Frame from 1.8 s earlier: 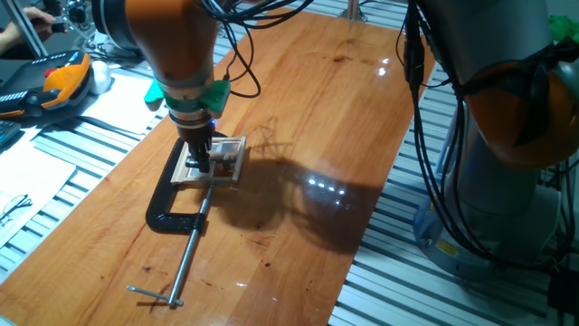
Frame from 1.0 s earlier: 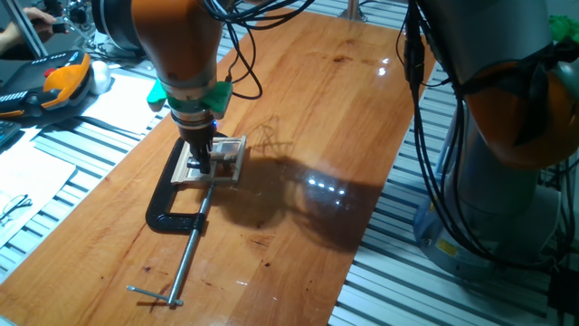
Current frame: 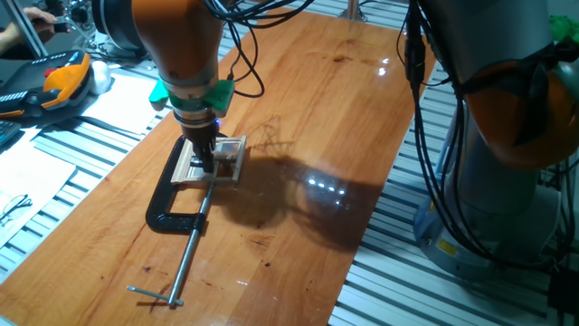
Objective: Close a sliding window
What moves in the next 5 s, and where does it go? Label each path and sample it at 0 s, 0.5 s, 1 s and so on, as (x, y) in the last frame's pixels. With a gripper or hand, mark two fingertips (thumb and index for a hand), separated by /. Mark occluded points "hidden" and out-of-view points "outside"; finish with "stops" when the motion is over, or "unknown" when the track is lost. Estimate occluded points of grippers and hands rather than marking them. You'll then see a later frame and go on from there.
human hand: (54, 30)/(59, 20) (55, 30)/(59, 20) (55, 30)/(59, 20) (55, 30)/(60, 20) (56, 29)/(61, 19) (52, 28)/(56, 19) (45, 29)/(49, 18) stops
gripper: (206, 169)/(206, 169) (207, 169)/(207, 169) (208, 169)/(208, 169) (209, 169)/(209, 169) (211, 168)/(211, 168) (208, 166)/(208, 166) (193, 169)/(193, 169) (189, 168)/(189, 168) stops

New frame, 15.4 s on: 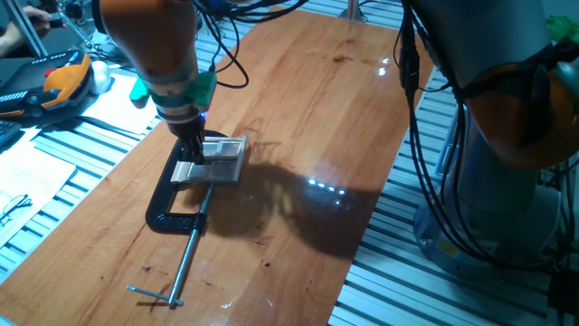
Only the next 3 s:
human hand: (49, 27)/(52, 17) (39, 22)/(43, 13) (36, 13)/(43, 3) outside outside outside outside
gripper: (197, 162)/(197, 162) (195, 149)/(195, 149) (198, 130)/(198, 130) (200, 108)/(200, 108) (206, 90)/(206, 90) (210, 89)/(210, 89) (211, 87)/(211, 87)

